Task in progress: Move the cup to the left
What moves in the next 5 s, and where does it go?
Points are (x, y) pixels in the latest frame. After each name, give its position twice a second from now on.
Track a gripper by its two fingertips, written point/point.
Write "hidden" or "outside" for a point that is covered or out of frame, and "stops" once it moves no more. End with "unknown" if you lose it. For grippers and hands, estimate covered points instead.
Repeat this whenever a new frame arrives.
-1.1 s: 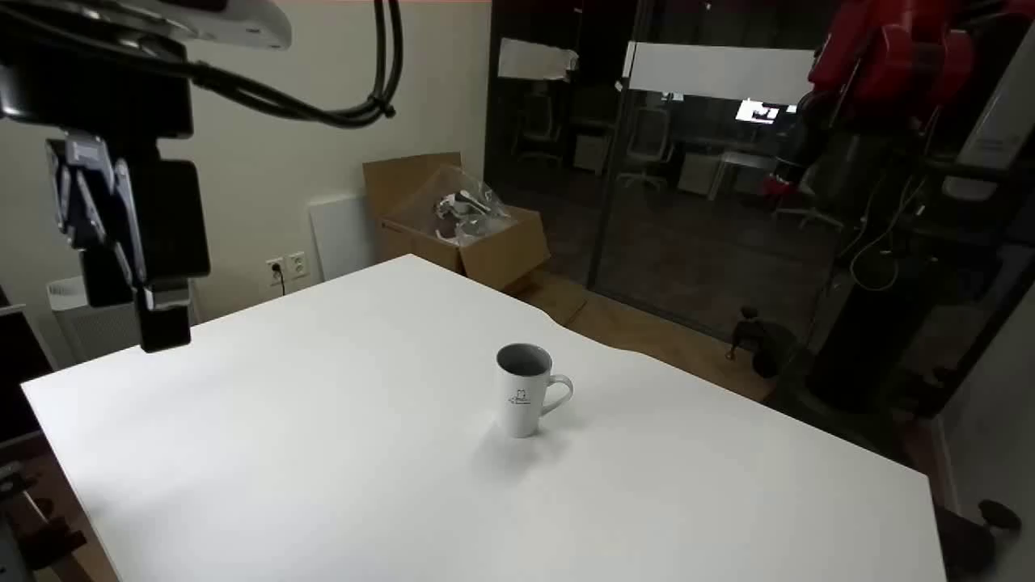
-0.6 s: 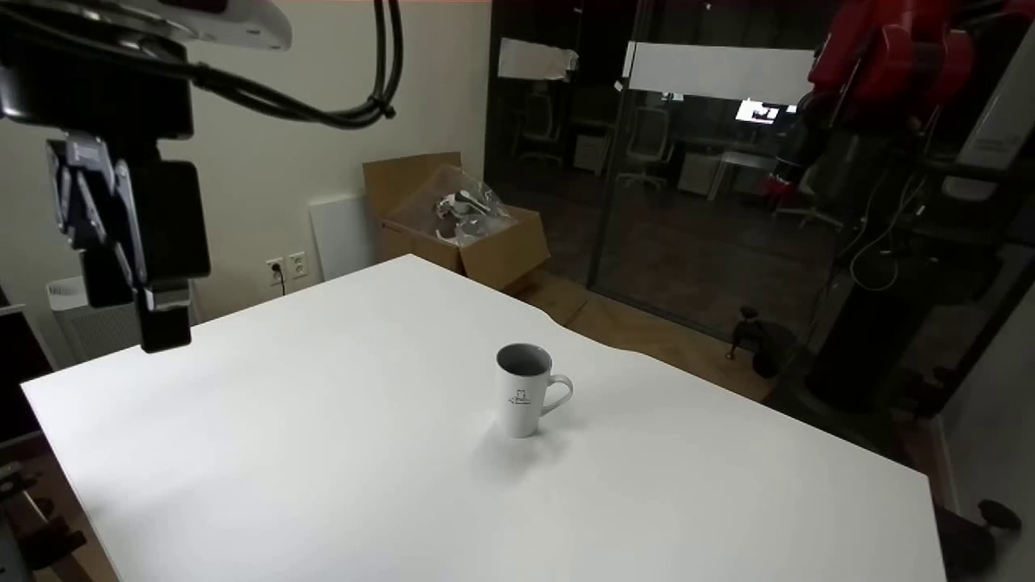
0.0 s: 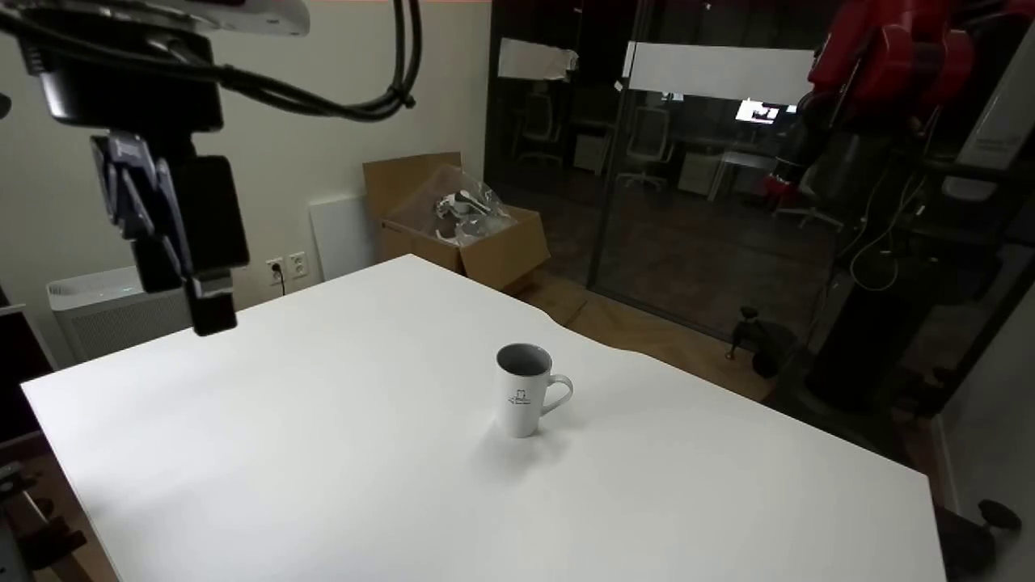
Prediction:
gripper: (218, 322)/(169, 285) (390, 315)/(346, 275) (391, 311)/(349, 269) (482, 349)/(438, 309) (494, 373)/(442, 351) (511, 358)/(460, 340) (513, 347)/(467, 327) (506, 357)/(457, 333) (539, 383)/(488, 358) (548, 374)/(495, 357) (540, 356)/(486, 344)

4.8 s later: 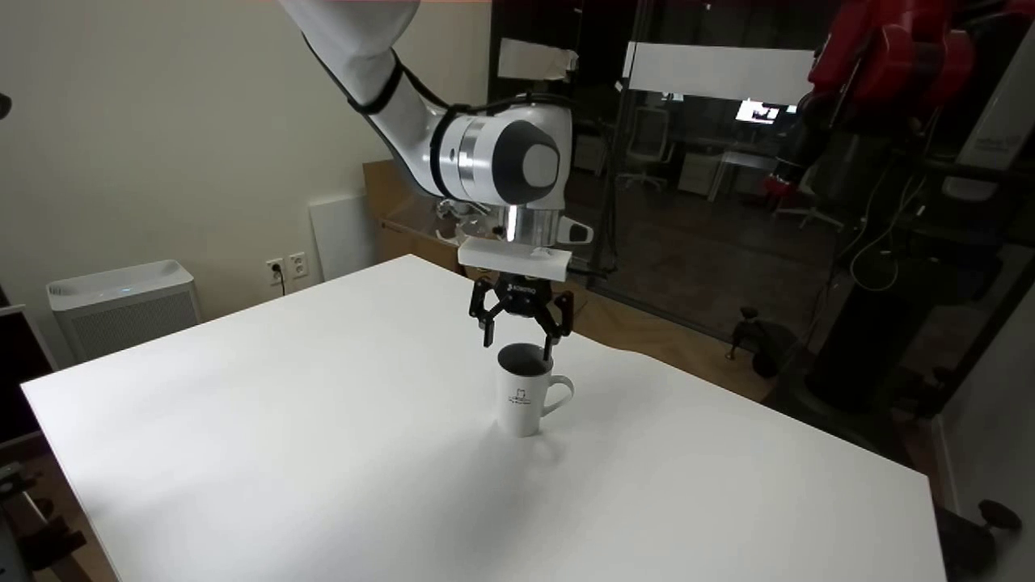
white mug: (526, 390) (526, 390) (526, 390) (526, 390) (526, 390) (530, 390) (534, 390) (527, 390) (503, 384) (470, 374) (451, 365)
gripper: (545, 358)/(491, 346) (537, 361)/(484, 348) (536, 375)/(483, 360) (526, 383)/(483, 371) (527, 381)/(484, 370) (517, 378)/(500, 373) (508, 378)/(502, 376) (509, 376)/(503, 374) (473, 370)/(468, 368) (435, 360)/(429, 359) (430, 352)/(424, 351)

